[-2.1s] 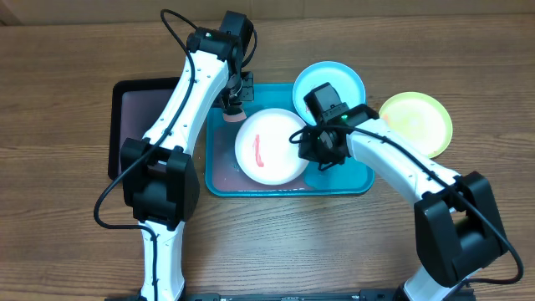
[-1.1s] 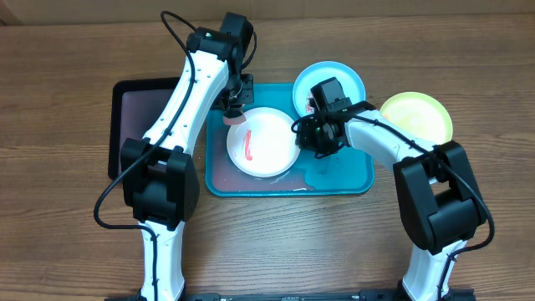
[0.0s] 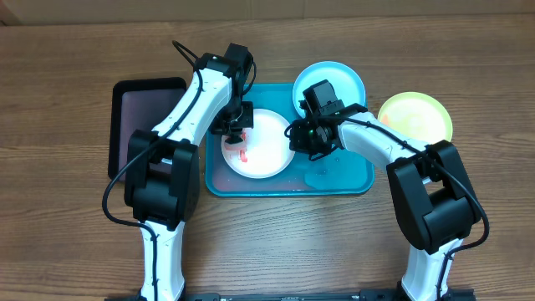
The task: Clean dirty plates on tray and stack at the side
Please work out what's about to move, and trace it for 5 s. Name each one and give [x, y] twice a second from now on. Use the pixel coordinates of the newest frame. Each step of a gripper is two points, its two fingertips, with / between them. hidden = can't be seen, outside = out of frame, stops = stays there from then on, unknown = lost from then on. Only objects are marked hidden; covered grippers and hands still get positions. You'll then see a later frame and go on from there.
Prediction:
pink sponge: [235, 143] [241, 140] [246, 147] [251, 155] [256, 143] [252, 141] [266, 147] [255, 138] [256, 150] [250, 144] [247, 158]
robot's left gripper: [236, 134]/[236, 134] [242, 130]/[242, 130] [244, 139]/[244, 139] [265, 166]/[265, 166] [252, 128]/[253, 128] [243, 141]/[244, 141] [272, 135]/[272, 136] [245, 134]/[246, 134] [267, 139]/[268, 139] [233, 138]/[233, 138] [253, 165]/[253, 165]

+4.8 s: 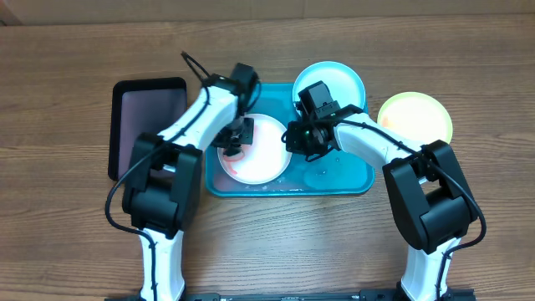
white plate: [255, 149] [257, 145] [262, 134] [256, 143] [255, 150] [269, 148] [295, 133] [312, 119] [314, 111] [317, 102] [316, 103]
pink sponge: [233, 153] [268, 166] [274, 130] [254, 146] [242, 139] [234, 113] stops
robot's left gripper: [234, 148]/[234, 148] [274, 162]/[274, 162] [270, 120]/[270, 120] [236, 136]/[237, 136] [252, 133]/[252, 133] [233, 103]/[233, 103] [236, 106]/[236, 106] stops
robot's right gripper: [293, 148]/[293, 148] [295, 146]/[295, 146] [300, 142]/[300, 142] [291, 148]/[291, 148] [293, 148]/[293, 148] [310, 152]/[310, 152] [340, 138]/[340, 138] [345, 124]/[345, 124] [343, 112]/[343, 112] stops

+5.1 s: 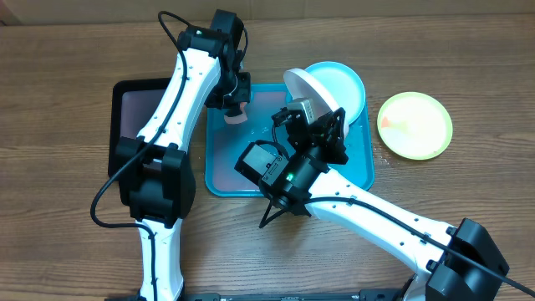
white plate: [316, 103] [308, 117] [324, 131] [391, 119] [425, 122] [416, 123] stops
light blue plate: [329, 95] [329, 95] [329, 95] [329, 95] [329, 95] [329, 95] [326, 100] [320, 108] [309, 120] [283, 136] [283, 135]
robot's right gripper: [343, 113]/[343, 113] [338, 119]/[339, 119] [343, 143]/[343, 143] [427, 127]/[427, 127] [459, 146]/[459, 146] [428, 135]/[442, 146] [373, 105]/[386, 115] [360, 122]/[363, 125] [344, 137]/[344, 137] [308, 147]/[323, 149] [309, 127]/[322, 125]

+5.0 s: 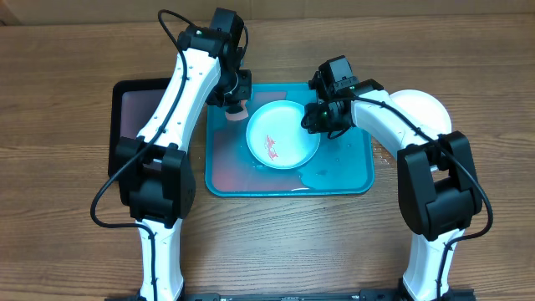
light blue plate: [283, 135] [283, 135] [276, 126] [275, 120] [276, 122] [271, 122] [269, 124] [267, 125] [264, 134] stops
pink sponge: [237, 112] [237, 112] [237, 112] [249, 125] [260, 138] [253, 137] [260, 142] [256, 130] [246, 137] [255, 135] [248, 135]
robot's left gripper: [237, 102]/[237, 102] [237, 102]/[237, 102] [237, 102]/[237, 102] [249, 119]/[249, 119] [261, 131]/[261, 131] [254, 127]/[254, 127] [264, 143]/[264, 143] [254, 106]/[254, 106] [237, 133]/[238, 133] [268, 127]/[268, 127] [231, 129]/[231, 129]
robot's right gripper: [309, 127]/[322, 125] [311, 126]/[318, 125] [312, 133]/[314, 133] [312, 130]/[312, 130] [312, 130]/[312, 130] [307, 135]/[307, 135] [306, 137]/[306, 137] [306, 137]/[306, 137] [301, 141]/[301, 141] stops

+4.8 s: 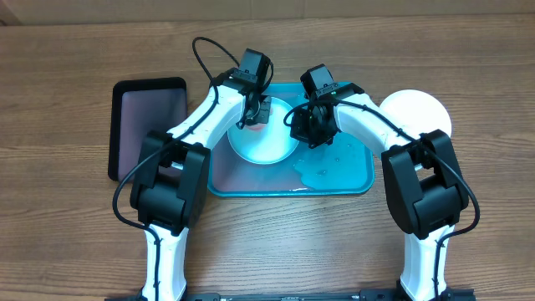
light blue plate: [263, 130] [260, 143] [264, 134] [262, 134] [262, 134] [263, 134] [265, 135] [288, 126] [313, 107] [335, 89] [341, 84]
pink sponge: [255, 125] [238, 151] [257, 141] [243, 134] [273, 142] [262, 127] [243, 106] [237, 111] [238, 115] stops
robot's left gripper: [248, 115]/[249, 115] [233, 149]/[233, 150] [269, 127]/[269, 127] [241, 127]/[241, 127] [279, 140]/[279, 140] [254, 124]/[254, 124] [238, 89]/[238, 89] [238, 100]/[238, 100] [240, 107]/[240, 107] stops
robot's right gripper: [302, 140]/[302, 140] [297, 144]/[297, 144] [303, 141]/[303, 141] [302, 140]/[302, 140] [302, 141]/[302, 141] [301, 140]/[301, 140] [303, 142]/[303, 142] [329, 131]/[329, 131] [368, 125]/[368, 125] [369, 103]/[369, 103] [373, 98]/[373, 98]

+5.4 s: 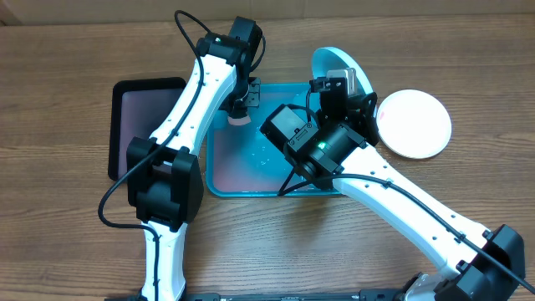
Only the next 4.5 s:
light blue plate: [344, 83] [344, 85] [342, 89] [339, 94] [335, 98] [331, 103] [386, 97] [415, 111] [411, 124] [411, 124]
pink sponge: [239, 118] [239, 118] [239, 118] [239, 118] [239, 117] [240, 117] [240, 116] [240, 116] [206, 115] [160, 124]
robot's left gripper: [240, 107]/[240, 107] [240, 107]/[240, 107] [240, 107]/[240, 107] [240, 107]/[240, 107] [240, 107]/[240, 107] [240, 106]/[241, 106] [241, 104]/[241, 104] [241, 104]/[242, 104] [218, 104]/[218, 104] [158, 113]/[158, 113]
robot's right gripper: [374, 98]/[374, 98] [375, 101]/[375, 101] [374, 105]/[374, 105] [372, 111]/[372, 111] [375, 118]/[375, 118] [366, 120]/[366, 120] [421, 111]/[421, 111] [446, 146]/[446, 146] [431, 106]/[454, 131] [390, 86]/[423, 107]

